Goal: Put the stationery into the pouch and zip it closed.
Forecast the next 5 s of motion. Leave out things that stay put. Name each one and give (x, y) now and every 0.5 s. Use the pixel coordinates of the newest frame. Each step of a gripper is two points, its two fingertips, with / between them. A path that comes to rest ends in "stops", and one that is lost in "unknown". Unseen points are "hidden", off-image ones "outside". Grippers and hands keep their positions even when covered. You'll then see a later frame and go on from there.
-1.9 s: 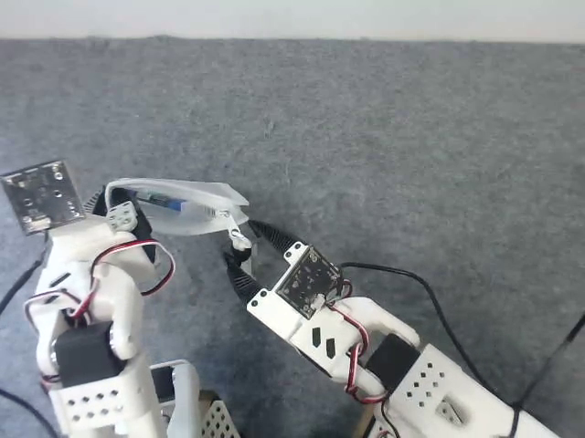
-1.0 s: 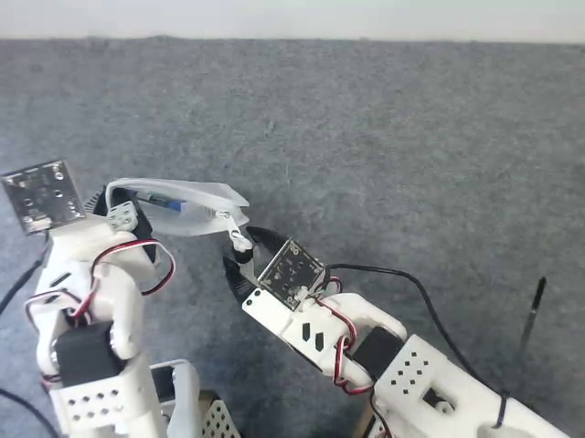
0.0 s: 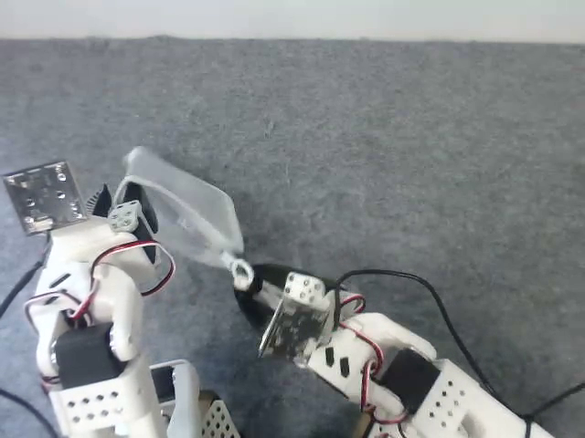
translucent zipper pouch: (178, 207) (221, 212) (263, 217) (276, 237) (292, 224) (303, 218) (304, 218) (303, 205) (303, 195) (303, 185) (303, 180)
left gripper: (105, 184)/(131, 181) (180, 191)/(209, 207) (255, 198)/(288, 233) (237, 204)/(275, 235) (225, 234)/(259, 268) (224, 242)/(255, 278) (267, 245)/(295, 274) (273, 223)/(301, 248) (272, 215)/(291, 234) (271, 208)/(282, 219) (271, 205)/(278, 214)
right gripper: (235, 286)/(250, 266) (231, 312)/(245, 288) (227, 338)/(240, 310) (229, 328)/(243, 303) (256, 294)/(269, 267) (275, 271)/(292, 252) (277, 273)/(294, 252) (291, 272)/(312, 239) (301, 240)/(320, 215) (310, 208)/(329, 191) (328, 183)/(347, 170)

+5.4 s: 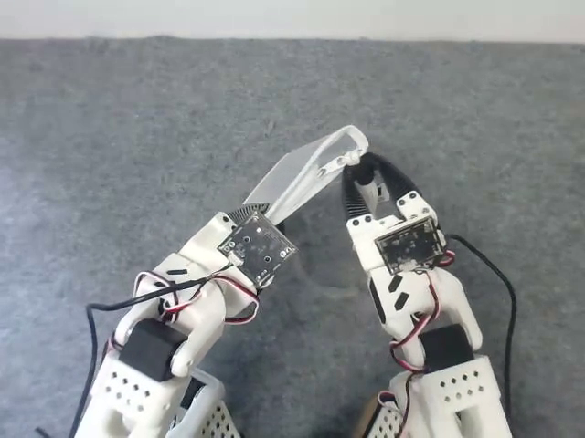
translucent zipper pouch: (303, 178) (302, 178) (302, 176) (301, 176) (302, 176) (299, 176) (296, 173) (295, 172) (296, 173) (297, 173) (291, 173)
right gripper: (347, 166)/(367, 153) (349, 165)/(369, 152) (354, 155)/(374, 142) (367, 147)/(388, 134) (382, 131)/(403, 117) (418, 122)/(433, 117) (371, 162)/(388, 149) (358, 162)/(379, 146) (368, 150)/(390, 135) (373, 148)/(397, 133) (381, 135)/(403, 122)

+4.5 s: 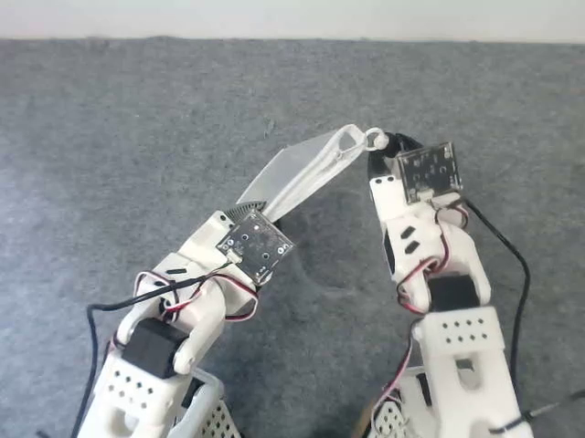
translucent zipper pouch: (297, 173) (291, 173) (347, 175) (357, 189) stops
left gripper: (266, 202)/(274, 211) (268, 203)/(276, 212) (261, 211)/(270, 218) (242, 210)/(259, 224) (219, 203)/(240, 214) (207, 199)/(224, 203) (209, 197)/(223, 200) (190, 186)/(202, 187) (183, 186)/(194, 187) (178, 192)/(188, 192) (177, 199)/(183, 199)
right gripper: (373, 149)/(397, 134) (381, 136)/(403, 123) (430, 127)/(450, 123) (419, 135)/(448, 141) (399, 146)/(423, 150) (394, 170)/(410, 172) (400, 196)/(410, 197) (400, 221)/(409, 220) (397, 239)/(406, 239) (394, 252)/(402, 252) (392, 282)/(401, 281)

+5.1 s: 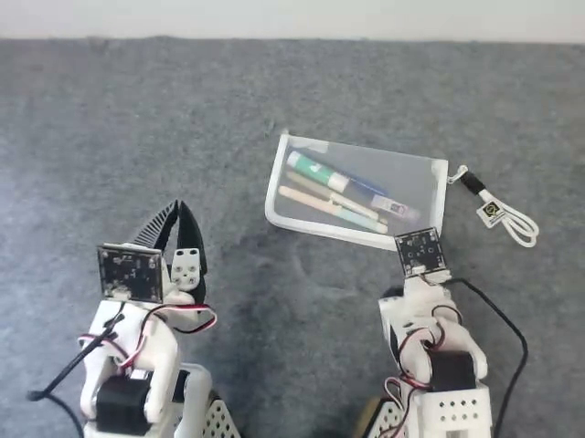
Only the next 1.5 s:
left gripper: (176, 200)/(182, 201) (165, 223)/(171, 222) (170, 242)/(177, 242) (176, 262)/(183, 262)

